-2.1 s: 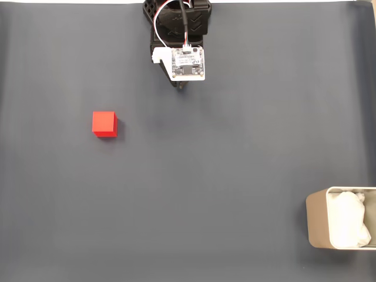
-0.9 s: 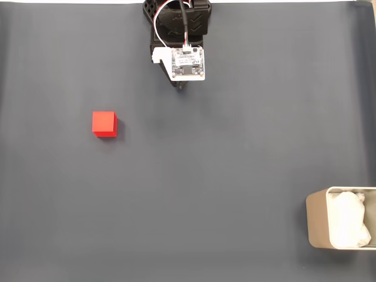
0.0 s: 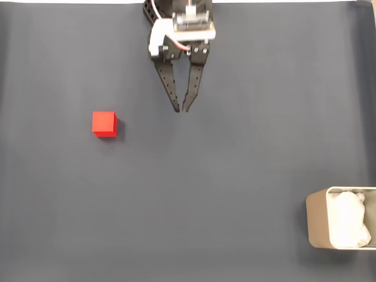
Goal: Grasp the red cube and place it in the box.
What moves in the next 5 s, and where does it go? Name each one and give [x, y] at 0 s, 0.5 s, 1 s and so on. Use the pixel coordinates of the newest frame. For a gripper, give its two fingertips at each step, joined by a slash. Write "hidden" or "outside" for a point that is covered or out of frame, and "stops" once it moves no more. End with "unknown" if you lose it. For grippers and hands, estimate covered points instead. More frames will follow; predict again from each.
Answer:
black robot gripper: [178, 111]/[185, 111] [168, 103]/[176, 103] [143, 96]/[152, 98] [116, 92]/[131, 101] [88, 88]/[110, 103] [76, 100]/[109, 123] [78, 107]/[118, 130] [83, 112]/[126, 134] [88, 116]/[132, 138] [94, 121]/[140, 142] [96, 122]/[142, 141]

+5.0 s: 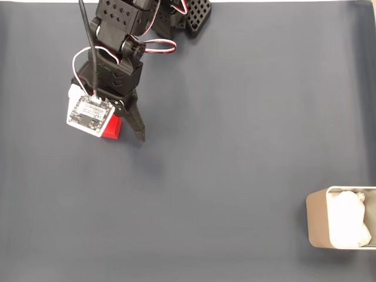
red cube: [109, 126] [110, 126] [107, 125] [109, 126] [125, 132] [166, 150] [247, 157] [295, 171] [343, 184] [367, 200] [368, 210]
black robot gripper: [96, 122]/[142, 141] [98, 123]/[139, 137] [96, 124]/[121, 135] [98, 125]/[122, 136] [113, 131]/[139, 140] [152, 153]/[182, 156] [230, 163]/[265, 151] [279, 179]/[311, 164] [328, 195]/[357, 177] [354, 213]/[375, 192] [355, 222]/[375, 202]

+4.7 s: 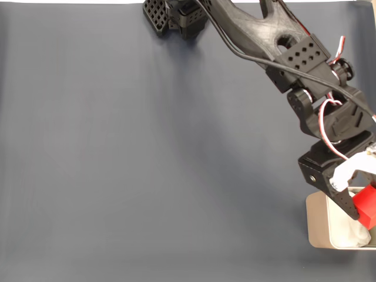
red cube: [370, 207] [367, 212] [366, 215] [354, 215] [339, 215] [334, 214] stops
black robot gripper: [357, 219]/[375, 199] [354, 224]/[375, 204] [354, 227]/[375, 206] [354, 228]/[375, 199] [352, 229]/[375, 196] [351, 230]/[375, 198] [342, 236]/[368, 212] [285, 239]/[305, 229] [200, 201]/[209, 200] [173, 128]/[181, 128] [174, 104]/[180, 105]

